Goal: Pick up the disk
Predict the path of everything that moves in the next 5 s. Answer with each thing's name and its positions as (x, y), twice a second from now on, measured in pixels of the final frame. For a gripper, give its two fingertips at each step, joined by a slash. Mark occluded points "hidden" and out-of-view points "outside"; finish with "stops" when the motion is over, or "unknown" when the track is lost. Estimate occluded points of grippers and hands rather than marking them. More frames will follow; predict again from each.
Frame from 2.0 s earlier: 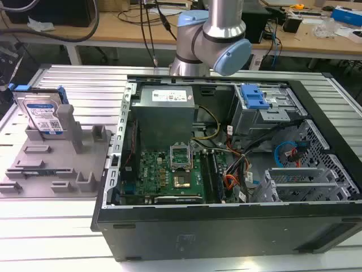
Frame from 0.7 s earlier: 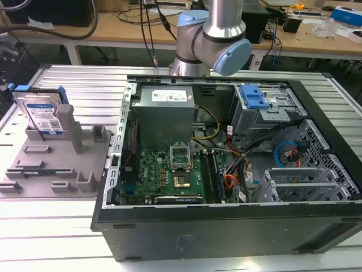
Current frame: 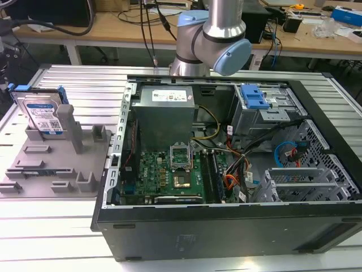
black robot gripper: (8, 100)/(14, 94) (11, 101)/(16, 95) (14, 102)/(18, 96) (15, 102)/(19, 95) (15, 101)/(20, 95) (14, 99)/(20, 93) (14, 98)/(19, 91) (13, 96)/(19, 90) (12, 95)/(19, 88) (11, 93)/(20, 85) (10, 91)/(20, 82)

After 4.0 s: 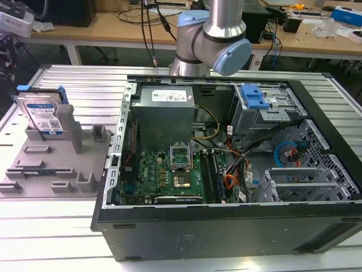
black robot gripper: (12, 95)/(19, 88) (11, 93)/(20, 85) (10, 91)/(20, 82) (9, 89)/(20, 79) (8, 87)/(21, 76) (8, 86)/(22, 76) (8, 86)/(22, 75) (9, 86)/(23, 74) (9, 86)/(23, 73) (10, 87)/(25, 74) (12, 91)/(27, 77)

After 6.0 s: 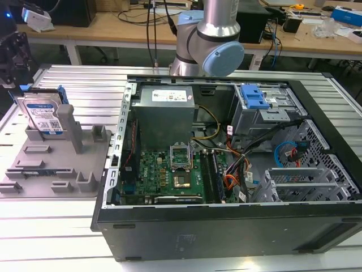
black robot gripper: (17, 97)/(30, 84) (20, 99)/(32, 88) (22, 102)/(34, 90) (23, 104)/(34, 93) (23, 105)/(34, 94) (24, 105)/(34, 95) (25, 105)/(34, 96) (26, 106)/(33, 97) stops

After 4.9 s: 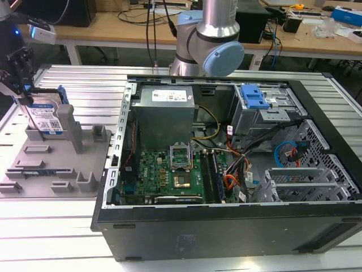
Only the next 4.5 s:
hard disk in blue caddy: (44, 113) (44, 113) (42, 110) (39, 102) (36, 94) (33, 87) (30, 79) (22, 63) (15, 49) (10, 37)
black robot gripper: (28, 105)/(32, 98) (27, 104)/(31, 97) (25, 100)/(29, 93) (20, 91)/(24, 83) (15, 81)/(20, 74) (10, 72)/(15, 64) (7, 66)/(12, 58) outside outside outside

